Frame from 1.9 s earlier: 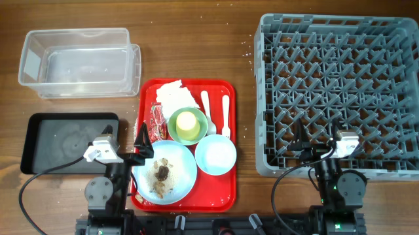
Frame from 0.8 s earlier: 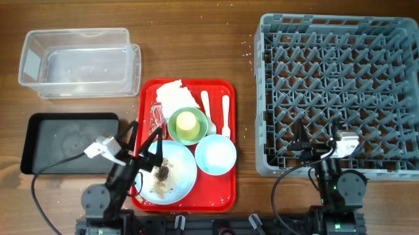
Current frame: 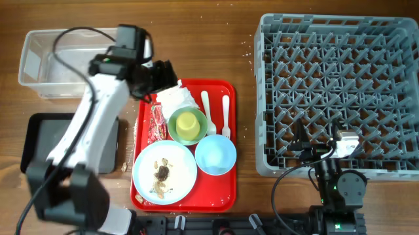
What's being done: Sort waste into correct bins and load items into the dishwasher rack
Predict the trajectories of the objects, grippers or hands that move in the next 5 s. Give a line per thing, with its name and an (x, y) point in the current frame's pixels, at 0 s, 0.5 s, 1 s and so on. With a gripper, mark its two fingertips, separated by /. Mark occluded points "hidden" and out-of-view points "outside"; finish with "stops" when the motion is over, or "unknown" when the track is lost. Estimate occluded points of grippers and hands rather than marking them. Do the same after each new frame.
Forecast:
small crumpled white napkin: (169, 91) (169, 91) (170, 89) (142, 82) (114, 75) (92, 69) stops
large white napkin: (179, 104) (181, 103) (181, 103) (181, 103) (181, 103) (182, 102) (178, 89) (139, 49) (84, 63) stops
red candy wrapper: (156, 125) (156, 125) (156, 125) (156, 125) (156, 125) (156, 125) (156, 125) (156, 125) (157, 125) (158, 124) (144, 109)
robot's left gripper: (150, 88)/(175, 79) (165, 98)/(178, 94) (173, 96)/(173, 96) (135, 38)/(135, 38) (73, 43)/(92, 27) (162, 95)/(183, 88) (177, 102)/(177, 102) (109, 31)/(109, 31) (91, 66)/(106, 52) (141, 125)/(154, 117) (154, 119)/(154, 119)

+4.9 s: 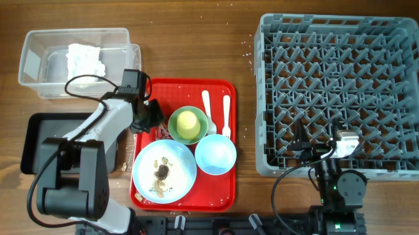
red candy wrapper: (159, 125) (86, 46) (98, 71) stops
yellow cup: (187, 125) (187, 125) (187, 125) (187, 125) (188, 125) (186, 125) (184, 126) (296, 53) (315, 55) stops
robot's left gripper: (157, 121)/(157, 121) (77, 46)/(78, 44) (7, 98)/(16, 61) (6, 127)/(2, 88) stops
robot's right gripper: (299, 119)/(332, 119) (299, 119)/(332, 119) (300, 117)/(334, 117) (322, 77)/(334, 73) (162, 112)/(188, 94) (171, 130)/(193, 117) (174, 130)/(191, 120) (297, 27)/(319, 31) (306, 54)/(333, 63) (161, 96)/(183, 89) (161, 128)/(173, 125)

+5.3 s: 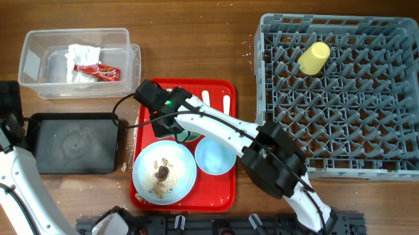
green bowl: (185, 123) (255, 72) (297, 82) (307, 92) (315, 98) (323, 103) (325, 104) (326, 104) (327, 104) hidden (327, 104)
robot's right gripper: (168, 129)/(169, 129) (272, 59)/(272, 59) (295, 78)/(295, 78) (334, 82)/(339, 90) (325, 81)/(333, 86) (301, 93)/(302, 93) (309, 89)/(309, 89) (308, 92)/(308, 92) (291, 65)/(310, 70) (184, 147)/(202, 141) (193, 159)/(194, 159)

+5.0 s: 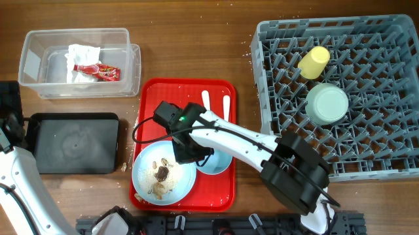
light blue bowl: (212, 154) (318, 76) (361, 44) (354, 62) (358, 78) stops
white plastic spoon: (209, 115) (209, 115) (209, 115) (209, 115) (210, 122) (214, 144) (219, 165) (217, 182) (206, 191) stops
robot's right gripper: (192, 159)/(193, 159) (289, 53)/(290, 53) (352, 40)/(352, 40) (376, 61)/(381, 70) (249, 42)/(272, 43) (201, 115)/(216, 112) (201, 124)/(214, 120) (213, 117)/(214, 117) (224, 115)/(231, 115) (221, 129)/(222, 128) (233, 92)/(244, 91)

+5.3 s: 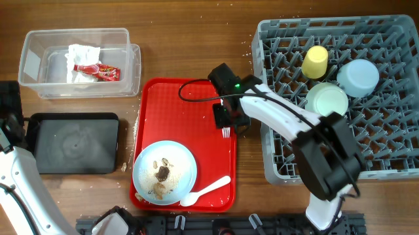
white plastic fork: (225, 114) (224, 113) (221, 114) (215, 117) (216, 113) (239, 96) (293, 60) hidden (281, 61) stops
robot's right gripper: (219, 123)/(233, 121) (227, 122)/(229, 121) (223, 106)/(224, 106) (213, 131)/(226, 127) (217, 131)/(221, 130) (235, 94)/(240, 93) (290, 67)/(301, 66) (232, 114)/(251, 110) (193, 174)/(213, 180) (211, 205)/(211, 205) (216, 194)/(217, 194)

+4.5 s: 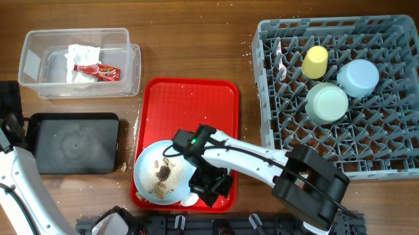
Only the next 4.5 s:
white plastic spoon: (206, 191) (205, 191) (205, 191) (200, 183) (200, 183) (201, 182) (207, 178) (231, 138) (219, 103) (219, 103)
red tray: (187, 145) (187, 145) (187, 145) (187, 145) (187, 145) (187, 145) (187, 145) (194, 140) stops
light blue plate with food scraps: (166, 172) (166, 172) (166, 172) (166, 172) (166, 172) (166, 172) (166, 172) (172, 165) stops
robot's right gripper: (211, 205)/(211, 205) (216, 194)/(217, 194) (216, 193)/(216, 193) (218, 156)/(219, 156) (185, 175)/(215, 181) (203, 166)/(220, 173) (209, 170)/(213, 172) (235, 127)/(238, 129) (278, 60)/(283, 62) (207, 96)/(221, 107)

